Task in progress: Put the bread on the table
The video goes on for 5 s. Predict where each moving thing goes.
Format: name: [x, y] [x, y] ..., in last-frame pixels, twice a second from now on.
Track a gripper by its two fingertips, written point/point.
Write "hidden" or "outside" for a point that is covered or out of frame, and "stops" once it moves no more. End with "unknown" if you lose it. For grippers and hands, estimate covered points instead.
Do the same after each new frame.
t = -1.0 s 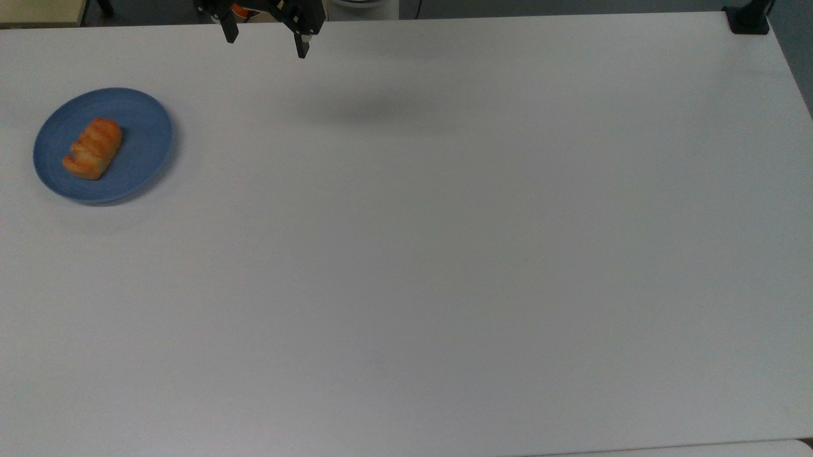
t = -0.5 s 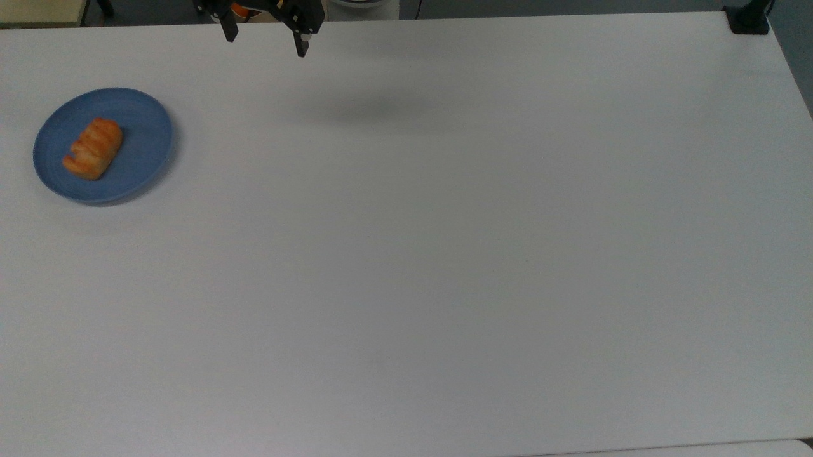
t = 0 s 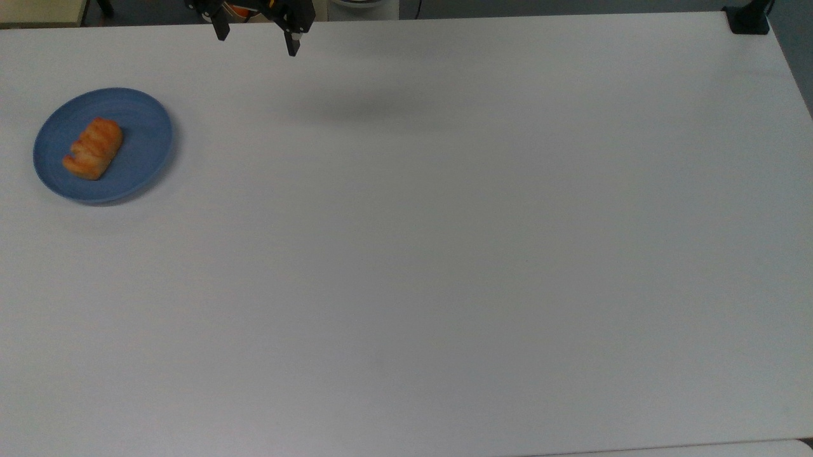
golden brown bread: [94, 149] [94, 149] [94, 149] [94, 149] [94, 149] [94, 149] [92, 150] [89, 151] [86, 151] [77, 147] [53, 150]
gripper: [227, 37]/[291, 52] [208, 31]/[272, 46] [159, 20]/[223, 35] [53, 50]/[111, 71] [46, 103]/[95, 126] [60, 129]/[106, 151] [66, 137]/[113, 159] [68, 138]/[112, 159] [83, 149]/[99, 157] [85, 152]/[91, 154] [45, 134]/[52, 137]

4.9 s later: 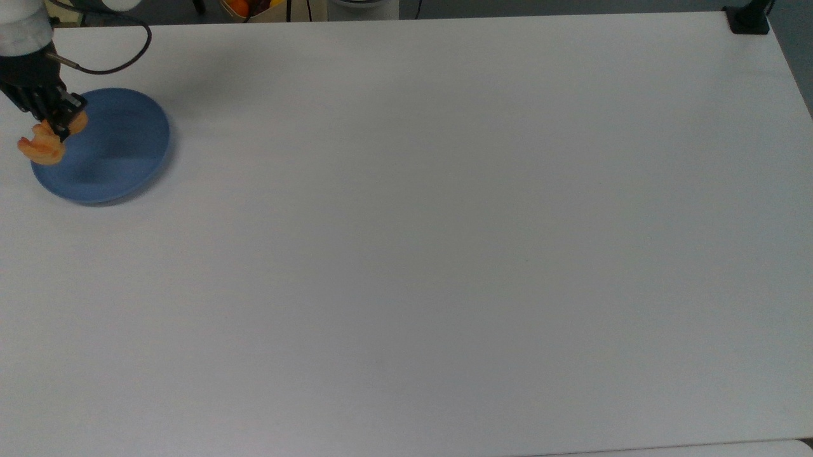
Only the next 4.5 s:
golden brown bread: [53, 136] [51, 200] [67, 257] [93, 274] [93, 280] [80, 282] [74, 297] stops
gripper: [55, 135]/[62, 138] [34, 176]/[42, 179] [66, 258]/[73, 260] [88, 273]/[97, 274] [85, 282]/[114, 287] [57, 276]/[121, 287] [57, 276]/[121, 286] [33, 264]/[99, 281] [61, 148]/[121, 164] [177, 56]/[237, 64]

